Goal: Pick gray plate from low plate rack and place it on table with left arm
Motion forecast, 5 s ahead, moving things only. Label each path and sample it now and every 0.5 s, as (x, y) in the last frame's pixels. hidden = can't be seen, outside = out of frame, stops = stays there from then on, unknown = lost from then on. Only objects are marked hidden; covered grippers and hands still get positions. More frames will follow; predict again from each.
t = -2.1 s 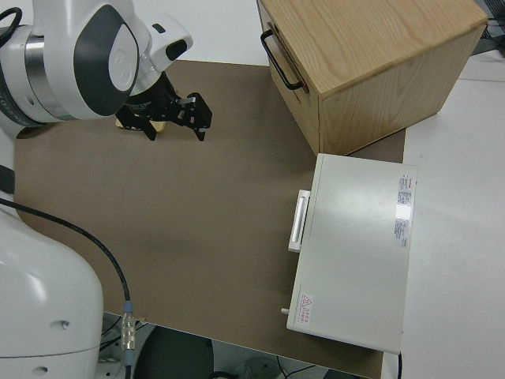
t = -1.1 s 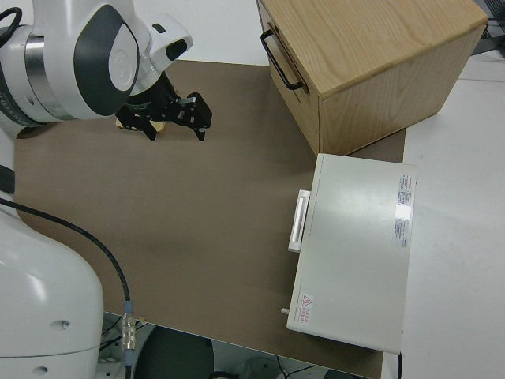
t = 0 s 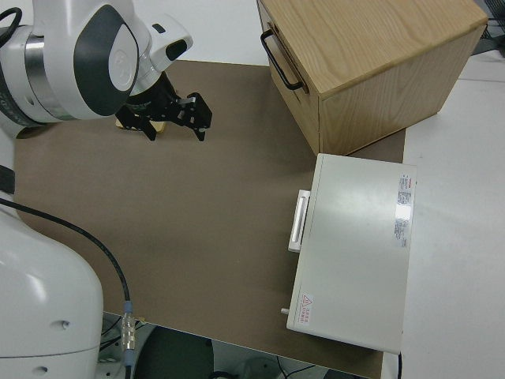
gray plate: hidden hidden hidden hidden (26, 203) (32, 206) (39, 210) stops

